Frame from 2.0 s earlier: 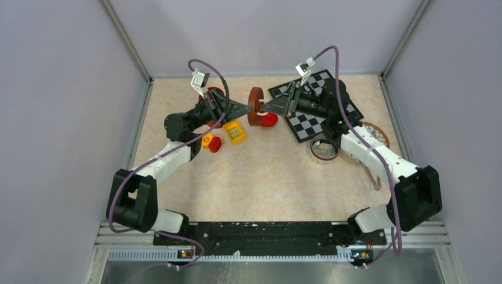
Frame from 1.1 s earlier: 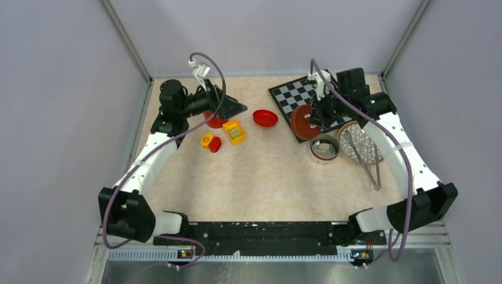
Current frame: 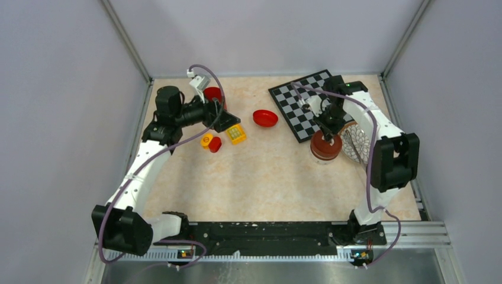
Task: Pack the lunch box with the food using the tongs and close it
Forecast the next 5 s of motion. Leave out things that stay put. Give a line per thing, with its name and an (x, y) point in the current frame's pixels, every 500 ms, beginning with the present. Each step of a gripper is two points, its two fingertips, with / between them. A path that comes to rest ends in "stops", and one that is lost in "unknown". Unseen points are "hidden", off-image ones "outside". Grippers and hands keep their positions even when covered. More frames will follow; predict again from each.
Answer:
brown round lid: (326, 144) (326, 144) (325, 144) (325, 147) (309, 158) (295, 167) stops
round steel lunch bowl: (324, 149) (324, 149) (324, 149) (324, 149) (308, 161) (295, 170) stops
robot's right gripper: (328, 141)/(328, 140) (328, 141)/(328, 141) (327, 142)/(328, 142) (327, 145)/(327, 144) (309, 156)/(309, 155) (290, 168)/(292, 166) (288, 166)/(291, 162) (289, 167)/(290, 165) (287, 169)/(288, 167) (296, 155)/(296, 155) (291, 165)/(291, 164)

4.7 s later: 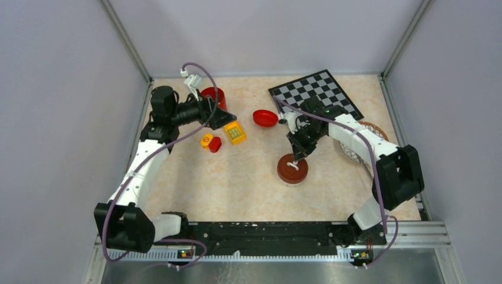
brown round lid: (293, 169) (293, 169) (293, 169) (293, 169) (293, 170) (295, 169) (302, 168) stops
round steel lunch bowl: (292, 172) (292, 172) (292, 172) (292, 172) (293, 173) (295, 172) (302, 172) stops
red lid with handle: (265, 118) (265, 118) (265, 118) (265, 118) (265, 118) (265, 118) (265, 118) hidden hidden hidden (265, 94)
robot's left gripper: (225, 110)/(236, 116) (225, 111)/(236, 116) (225, 110)/(236, 116) (219, 108)/(229, 112) (218, 108)/(228, 111) (217, 108)/(228, 111) (217, 107)/(228, 110) (201, 104)/(214, 103) (197, 105)/(209, 103) (199, 106)/(209, 104) (201, 103)/(209, 99)
robot's right gripper: (294, 160)/(295, 160) (291, 168)/(291, 168) (290, 175)/(291, 174) (288, 165)/(295, 154) (288, 175)/(293, 161) (291, 172)/(295, 160) (294, 165)/(298, 153) (273, 130)/(278, 120) (265, 130)/(268, 122) (265, 128)/(266, 126) (264, 102)/(265, 100)

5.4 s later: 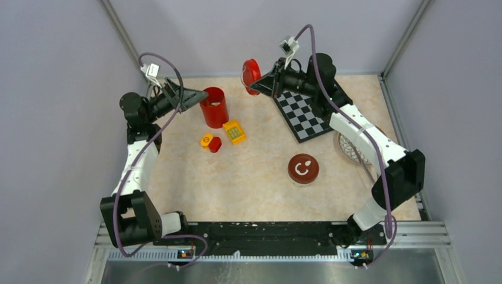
red lid with handle: (251, 77) (233, 92) (234, 93) (234, 92) (226, 81) (214, 74) (213, 83) (212, 92) (209, 92) (211, 93) (212, 97)
robot's left gripper: (205, 95)/(207, 92) (226, 91)/(230, 90) (228, 91)/(231, 90) (229, 91)/(229, 91) (222, 79)/(222, 79) (211, 72)/(211, 72) (212, 89)/(212, 89) (211, 90)/(211, 90) (208, 88)/(208, 88) (210, 91)/(210, 91) (212, 95)/(212, 95)
robot's right gripper: (250, 85)/(251, 84) (233, 98)/(234, 97) (232, 99)/(232, 98) (231, 99)/(232, 98) (257, 102)/(265, 98) (277, 121)/(287, 113) (280, 124)/(290, 116) stops

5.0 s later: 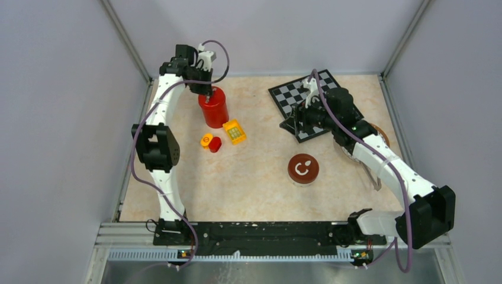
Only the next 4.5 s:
red lid with handle: (212, 97) (223, 96) (247, 102) (263, 116) (263, 134) (259, 150) stops
red cylindrical container: (214, 107) (225, 107) (248, 112) (263, 127) (263, 144) (259, 159) stops
robot's left gripper: (212, 95)/(212, 95) (223, 94)/(223, 94) (252, 98)/(252, 98) (268, 114)/(268, 114) (263, 134)/(263, 134) (260, 148)/(261, 148) (256, 143)/(265, 155) (226, 113)/(239, 120) (212, 111)/(225, 114) (199, 113)/(212, 113)
robot's right gripper: (281, 124)/(290, 117) (281, 124)/(290, 117) (286, 122)/(295, 116) (316, 107)/(325, 105) (313, 109)/(322, 108) (312, 123)/(323, 118) (318, 156)/(326, 143) (319, 178)/(321, 163) (307, 179)/(309, 164) (307, 173)/(311, 152)

